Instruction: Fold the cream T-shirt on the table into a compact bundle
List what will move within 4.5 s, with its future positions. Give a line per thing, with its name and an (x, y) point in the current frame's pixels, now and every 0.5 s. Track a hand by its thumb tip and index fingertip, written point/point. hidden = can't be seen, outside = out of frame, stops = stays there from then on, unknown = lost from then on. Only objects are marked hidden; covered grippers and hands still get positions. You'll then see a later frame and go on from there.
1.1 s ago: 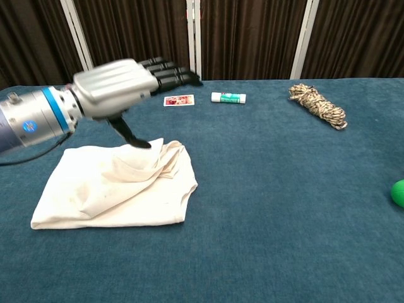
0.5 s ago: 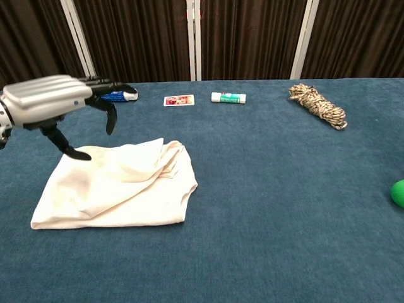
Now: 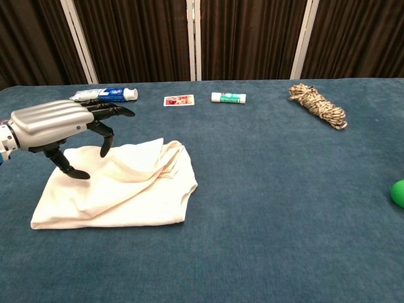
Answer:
five-fingered robot hand: (89, 177)/(103, 156) (94, 177)/(111, 156) (100, 175)/(129, 155) (105, 172)/(131, 157) (114, 177)/(131, 164) (124, 185)/(138, 174) (158, 194)/(193, 167) (166, 199)/(207, 156) (161, 167)/(199, 107) (65, 129)/(86, 48)

